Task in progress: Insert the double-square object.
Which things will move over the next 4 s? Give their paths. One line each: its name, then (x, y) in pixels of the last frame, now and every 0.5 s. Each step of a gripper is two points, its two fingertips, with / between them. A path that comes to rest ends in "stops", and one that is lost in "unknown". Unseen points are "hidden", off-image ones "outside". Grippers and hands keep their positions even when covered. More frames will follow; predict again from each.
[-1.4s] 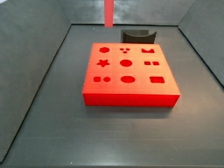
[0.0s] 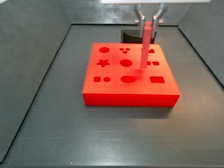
red double-square peg: (146, 44) (153, 41) (157, 38) (157, 39) (155, 40) (157, 42) (158, 45) (155, 47) (154, 49)
gripper: (155, 36)/(138, 35) (162, 33)/(147, 31) (167, 31)/(153, 27) (164, 32)/(154, 27) (160, 34)/(154, 28) (159, 38)/(156, 31) (160, 41)/(158, 34) (157, 43)/(155, 36) (156, 45)/(153, 39)

